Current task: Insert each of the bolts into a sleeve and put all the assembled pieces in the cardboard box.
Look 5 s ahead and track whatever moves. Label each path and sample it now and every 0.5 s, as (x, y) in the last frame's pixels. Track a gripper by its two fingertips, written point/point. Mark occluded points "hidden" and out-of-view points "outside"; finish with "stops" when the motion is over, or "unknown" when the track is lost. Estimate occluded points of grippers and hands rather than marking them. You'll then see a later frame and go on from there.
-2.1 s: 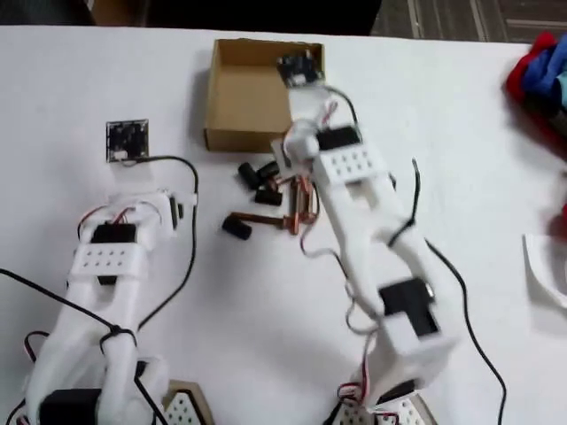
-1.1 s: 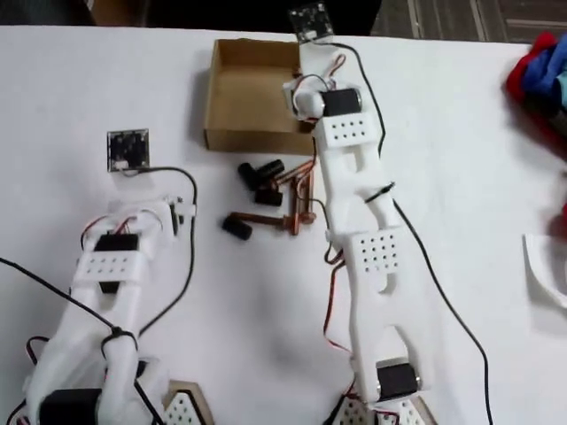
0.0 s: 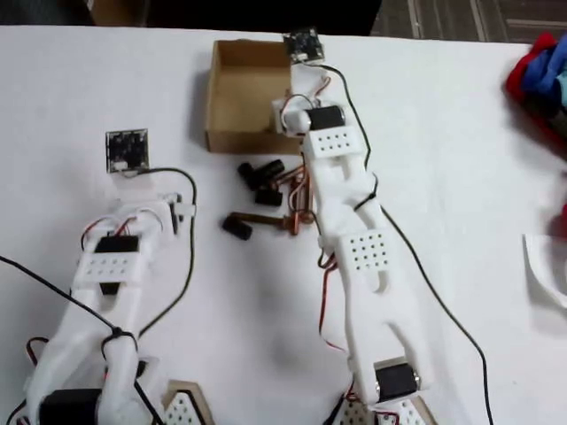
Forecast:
left gripper: (146, 228)/(159, 228) (146, 228)/(159, 228) (146, 228)/(158, 228) (146, 228)/(158, 228) (145, 228)/(158, 228) (119, 233)/(131, 231) (83, 239)/(95, 234) stops
right gripper: (283, 117)/(302, 113) (287, 114)/(308, 110) (290, 116)/(311, 111) (292, 121)/(313, 117) (293, 127)/(315, 122) (277, 154)/(297, 146) (250, 197)/(267, 184) (228, 234)/(243, 217) (227, 235)/(241, 217) stops

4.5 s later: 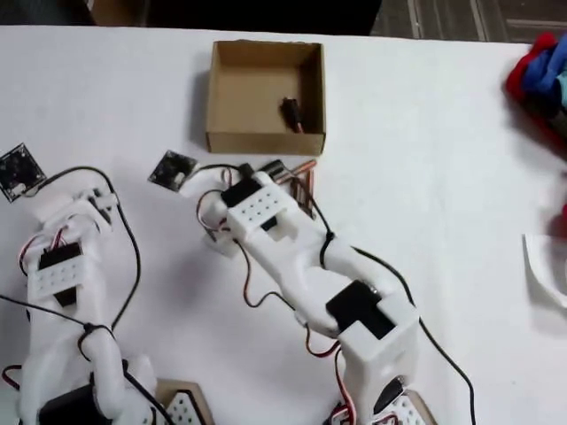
left gripper: (83, 239)/(95, 234) (83, 239)/(95, 234) (83, 239)/(95, 234) (83, 239)/(95, 234) (83, 239)/(95, 234) (85, 238)/(97, 233) (85, 238)/(97, 233) (118, 235)/(130, 234) (181, 216)/(194, 223) (227, 186)/(240, 201) (266, 185)/(270, 208)
right gripper: (227, 236)/(241, 217) (225, 237)/(239, 217) (223, 239)/(238, 218) (224, 239)/(236, 219) (227, 236)/(236, 220) (227, 236)/(235, 221) (237, 229)/(247, 216) (280, 222)/(293, 212) (357, 219)/(373, 215) (396, 221)/(412, 222) (405, 222)/(421, 223)

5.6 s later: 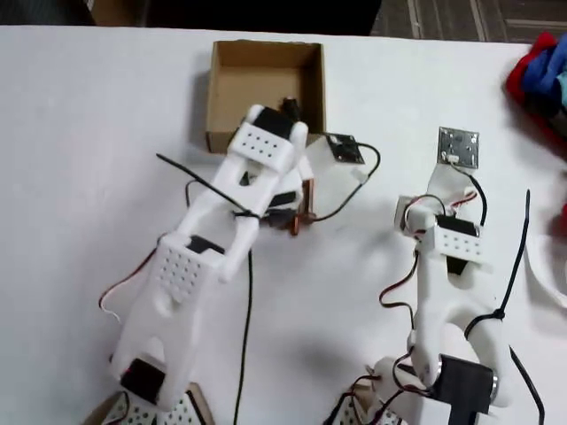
black sleeve: hidden hidden hidden hidden hidden hidden (322, 213) (314, 212) (312, 204) (336, 181) (336, 175)
copper bolt: (261, 218) (260, 221) hidden hidden hidden hidden hidden hidden hidden (251, 104) (282, 97)
left gripper: (274, 192)/(272, 218) (272, 215)/(270, 227) (248, 177)/(250, 187) (223, 139)/(230, 147) (218, 123)/(228, 130) (227, 122)/(238, 130) (235, 121)/(248, 129) (243, 126)/(256, 134) (247, 125)/(260, 132) (242, 102)/(258, 103) (273, 93)/(290, 97)
right gripper: (410, 222)/(426, 225) (410, 222)/(426, 225) (410, 222)/(426, 225) (410, 222)/(426, 225) (389, 221)/(406, 221) (354, 218)/(372, 214) (319, 215)/(338, 208) (304, 213)/(323, 205) (302, 205)/(322, 198) (325, 180)/(346, 176) (325, 174)/(346, 169)

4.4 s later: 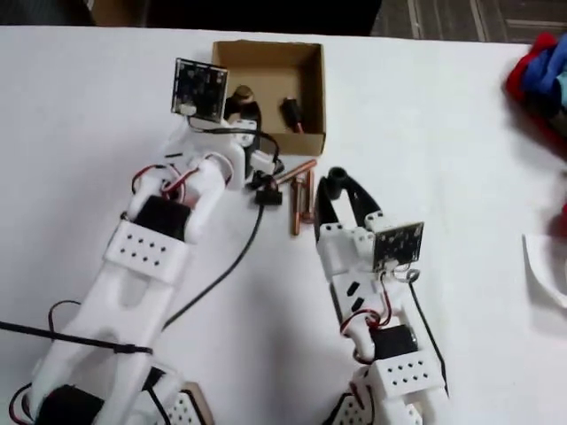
black sleeve: (336, 182) (336, 176) (336, 170) hidden hidden hidden hidden (336, 174) (330, 161) (322, 145) (310, 135)
copper bolt: (245, 105) (276, 98) (307, 91) (338, 114) (334, 128) (332, 142) hidden hidden hidden (322, 135) (310, 130)
left gripper: (236, 104)/(252, 104) (267, 95)/(283, 98) (299, 87)/(315, 92) (330, 108)/(348, 114) (326, 122)/(343, 128) (324, 136)/(341, 142) (321, 144)/(339, 154) (318, 151)/(337, 166) (244, 145)/(267, 157) (153, 136)/(179, 143) (137, 200)/(155, 203)
right gripper: (325, 181)/(346, 177) (325, 175)/(346, 170) (325, 170)/(346, 164) (320, 175)/(339, 170) (320, 175)/(339, 170) (322, 174)/(342, 169) (324, 173)/(344, 168) (327, 172)/(346, 167) (321, 159)/(340, 153) (313, 143)/(331, 137) (301, 135)/(318, 128)

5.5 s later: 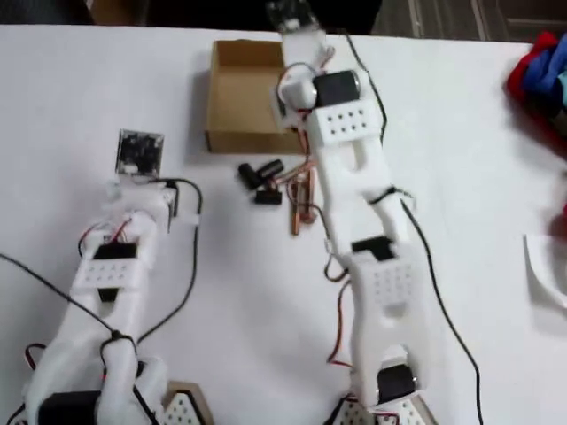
copper bolt: hidden (279, 89) (277, 100) (277, 110) (278, 114) hidden hidden (283, 120) (283, 120) hidden hidden
left gripper: (145, 229)/(159, 231) (145, 229)/(159, 231) (145, 229)/(159, 231) (145, 229)/(159, 231) (145, 229)/(159, 231) (145, 229)/(159, 231) (145, 229)/(159, 231) (145, 229)/(159, 231) (146, 229)/(160, 231) (132, 230)/(146, 230) (106, 233)/(120, 229)
right gripper: (289, 112)/(305, 107) (274, 99)/(290, 95) (272, 108)/(288, 104) (270, 115)/(286, 110) (270, 118)/(287, 113) (276, 117)/(296, 112) (304, 112)/(325, 108) (322, 115)/(344, 112) (295, 152)/(315, 145) (255, 194)/(271, 180) (259, 201)/(270, 182)

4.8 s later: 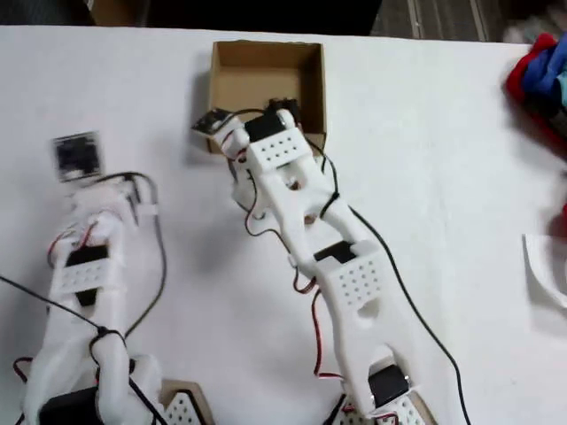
black sleeve: hidden hidden hidden hidden hidden (390, 189) (403, 189) (421, 189) stops
left gripper: (110, 231)/(124, 228) (99, 236)/(113, 231) (90, 239)/(104, 233) (91, 239)/(104, 233) (133, 228)/(147, 226) (181, 208)/(196, 212) (236, 190)/(254, 196) (285, 179)/(306, 184) (287, 184)/(305, 188) (290, 188)/(304, 192) (291, 191)/(303, 194)
right gripper: (258, 200)/(271, 181) (260, 202)/(270, 185) (264, 199)/(272, 184) (277, 178)/(290, 168) (314, 143)/(330, 138) (361, 172)/(379, 171) (394, 189)/(412, 191) (412, 187)/(430, 190) stops

